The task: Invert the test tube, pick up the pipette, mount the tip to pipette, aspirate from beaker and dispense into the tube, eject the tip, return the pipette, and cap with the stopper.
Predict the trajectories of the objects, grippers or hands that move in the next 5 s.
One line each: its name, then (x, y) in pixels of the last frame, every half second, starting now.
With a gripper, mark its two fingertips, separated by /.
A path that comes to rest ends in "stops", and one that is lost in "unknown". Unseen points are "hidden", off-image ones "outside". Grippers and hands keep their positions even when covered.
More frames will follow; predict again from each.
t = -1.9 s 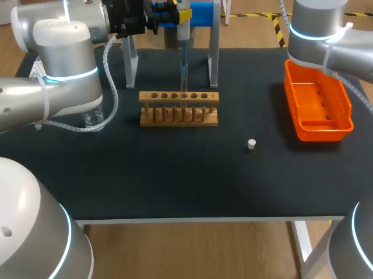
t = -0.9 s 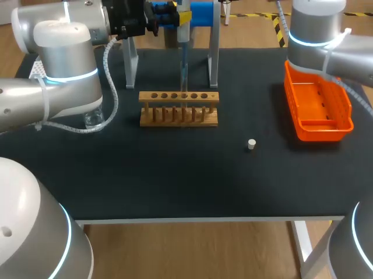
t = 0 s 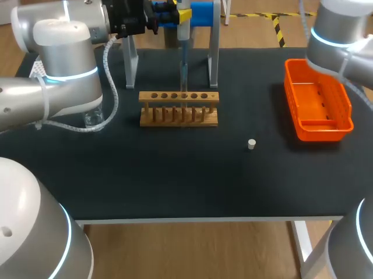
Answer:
robot's right gripper: outside (224, 18)/outside (216, 51)/(215, 28) (202, 68)/(200, 46) (191, 75)/(189, 55) (181, 78)/(180, 58) (174, 81)/(175, 61) (168, 84)/(170, 64) (167, 87)/(170, 66) stops

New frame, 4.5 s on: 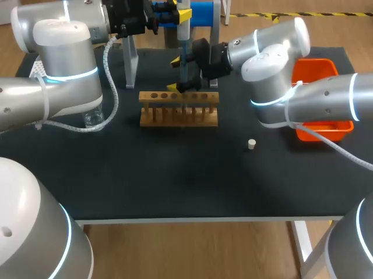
white and blue pipette: (184, 28) (184, 28) (184, 28) (184, 28) (184, 28) (184, 28) (184, 25) (185, 20) (187, 15) (188, 11) (186, 10)
robot's left gripper: (189, 6)/(191, 11) (189, 6)/(191, 11) (189, 6)/(191, 11) (189, 6)/(191, 11) (189, 6)/(191, 11) (189, 6)/(191, 11) (190, 3)/(192, 8) outside/(194, 4) outside outside outside

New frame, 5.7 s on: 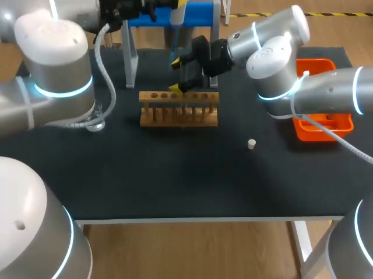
white and blue pipette: (178, 12) (174, 42) (182, 65) (186, 73) stops
robot's left gripper: outside (180, 18)/(184, 24) (187, 44)/(190, 50) (191, 54)/(194, 60) stops
robot's right gripper: (169, 89)/(170, 69) (169, 89)/(170, 69) (169, 89)/(170, 69) (169, 89)/(170, 69) (169, 89)/(170, 69) (169, 89)/(170, 69) (177, 85)/(178, 65) (201, 84)/(202, 62) (223, 85)/(221, 62) (223, 91)/(219, 67) (210, 83)/(206, 60)

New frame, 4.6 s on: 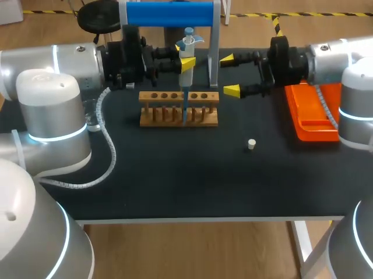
white and blue pipette: (186, 71) (186, 71) (186, 71) (186, 71) (186, 71) (186, 71) (186, 70) (190, 69) (209, 65) (235, 57) (263, 49)
robot's left gripper: (193, 52)/(195, 58) (193, 52)/(195, 58) (193, 52)/(195, 58) (193, 52)/(195, 58) (193, 52)/(195, 58) (193, 52)/(195, 58) (193, 51)/(195, 58) (191, 48)/(197, 62) (189, 44)/(199, 67) stops
robot's right gripper: (221, 89)/(217, 66) (208, 82)/(203, 59) (197, 81)/(191, 58) (189, 83)/(183, 60) (179, 83)/(175, 60) (175, 78)/(171, 61) (174, 74)/(172, 67) (177, 73)/(175, 67) (197, 70)/(195, 63) (223, 61)/(221, 55) (252, 50)/(250, 44)

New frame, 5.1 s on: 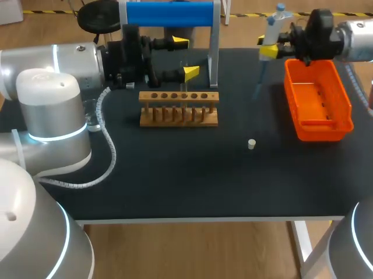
white and blue pipette: (269, 47) (299, 44) (322, 43) (339, 44) (347, 43) stops
robot's left gripper: (189, 44)/(199, 67) (189, 44)/(199, 67) (189, 44)/(199, 67) (189, 44)/(199, 67) (189, 44)/(199, 67) (189, 44)/(199, 67) (189, 44)/(199, 67) (189, 44)/(199, 67) (189, 44)/(199, 67) (189, 44)/(199, 67) (211, 22)/(224, 45)
robot's right gripper: (257, 49)/(255, 43) (286, 45)/(284, 38) (313, 46)/(312, 39) (330, 45)/(328, 39) (339, 44)/(336, 38) (340, 44)/(336, 38) (340, 43)/(336, 37) (343, 45)/(339, 39) stops

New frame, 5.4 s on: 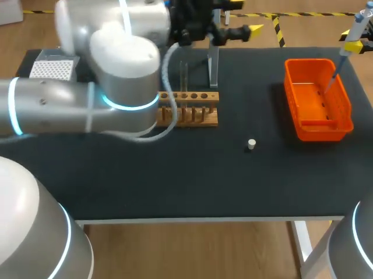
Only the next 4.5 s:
robot's left gripper: (246, 4)/(261, 26) outside/(304, 15) outside/(334, 11) outside/(332, 3) (330, 0)/(330, 0) (330, 0)/(330, 0) (330, 0)/(330, 0) (337, 1)/(337, 1) (352, 4)/(352, 4) (360, 5)/(360, 5)

